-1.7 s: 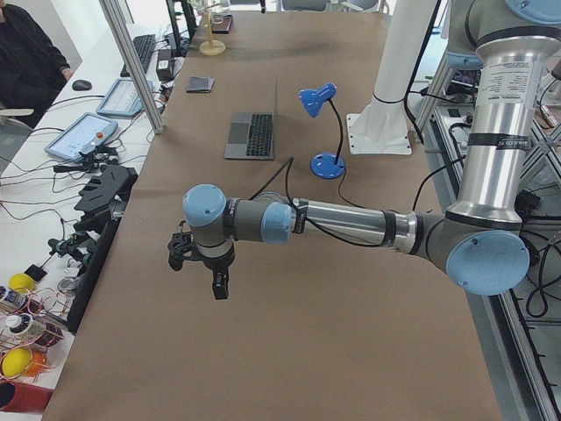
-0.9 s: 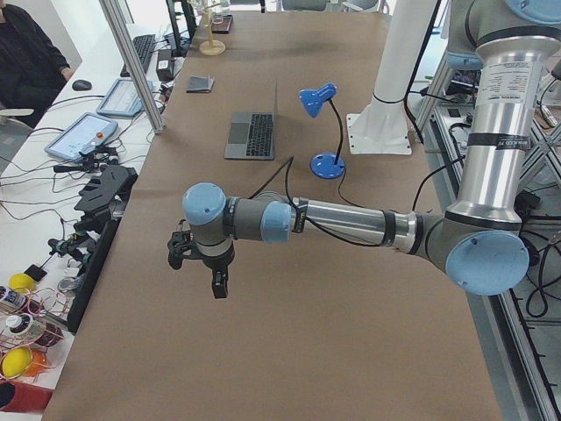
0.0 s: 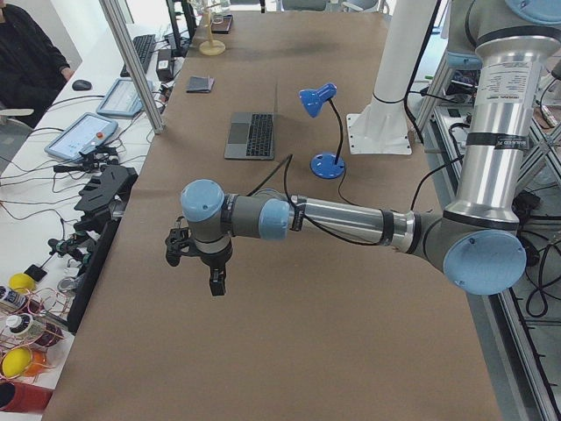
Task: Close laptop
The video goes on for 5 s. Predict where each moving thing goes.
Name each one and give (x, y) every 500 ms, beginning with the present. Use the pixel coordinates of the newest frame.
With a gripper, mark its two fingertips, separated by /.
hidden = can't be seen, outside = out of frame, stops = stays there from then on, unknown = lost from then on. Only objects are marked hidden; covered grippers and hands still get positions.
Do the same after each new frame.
robot's left gripper: (222, 291)/(224, 260) (220, 289)/(223, 259) (219, 287)/(222, 257) (211, 274)/(213, 245) (199, 220)/(200, 194) (217, 173)/(215, 150) (233, 147)/(230, 127) (253, 120)/(253, 118) (270, 114)/(270, 114) (277, 116)/(277, 116) (284, 119)/(284, 119)
robot's right gripper: (265, 14)/(264, 7) (265, 14)/(264, 7) (265, 14)/(264, 7) (261, 13)/(260, 6) (247, 19)/(247, 12) (241, 31)/(244, 26) (247, 47)/(249, 44) (269, 56)/(269, 56) (283, 66)/(283, 66) (293, 76)/(293, 76) (295, 81)/(295, 81)

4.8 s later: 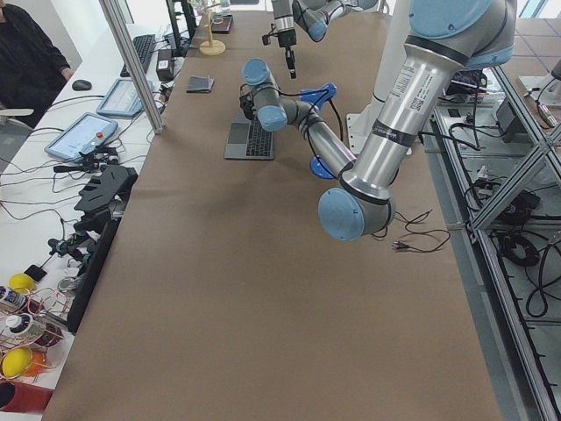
robot's left gripper: (281, 117)/(281, 117) (287, 121)/(287, 121) (290, 124)/(290, 124) (288, 125)/(288, 125) (284, 123)/(284, 123) (273, 123)/(273, 123) (257, 123)/(257, 123) (249, 128)/(249, 128) (243, 138)/(243, 138) (241, 141)/(241, 141) (240, 132)/(240, 132)
robot's right gripper: (295, 79)/(295, 79) (295, 83)/(295, 83) (291, 88)/(291, 88) (287, 93)/(287, 93) (281, 97)/(281, 97) (270, 99)/(270, 99) (259, 104)/(259, 104) (248, 113)/(248, 113) (243, 117)/(243, 117) (241, 120)/(241, 120) (234, 112)/(234, 112)

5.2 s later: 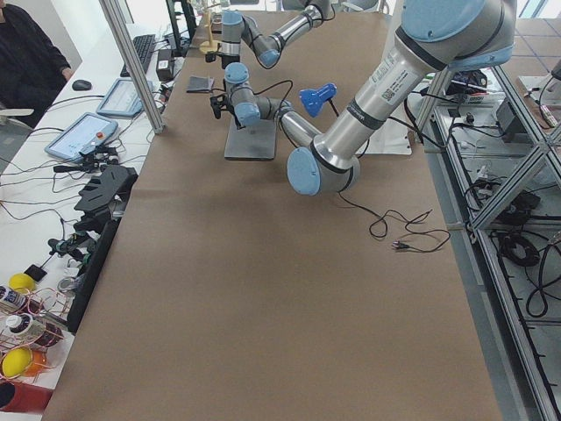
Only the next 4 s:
robot's left gripper: (239, 128)/(238, 125) (231, 134)/(226, 118) (221, 153)/(219, 135) (219, 200)/(220, 177) (225, 231)/(227, 204) (228, 254)/(230, 226) (228, 285)/(230, 255) (229, 296)/(230, 265) (228, 296)/(229, 265)
robot's right gripper: (230, 101)/(231, 101) (233, 69)/(237, 65) (243, 43)/(245, 35) (251, 24)/(251, 16) (259, 21)/(259, 13) (262, 23)/(262, 15) (264, 21)/(264, 14) stops

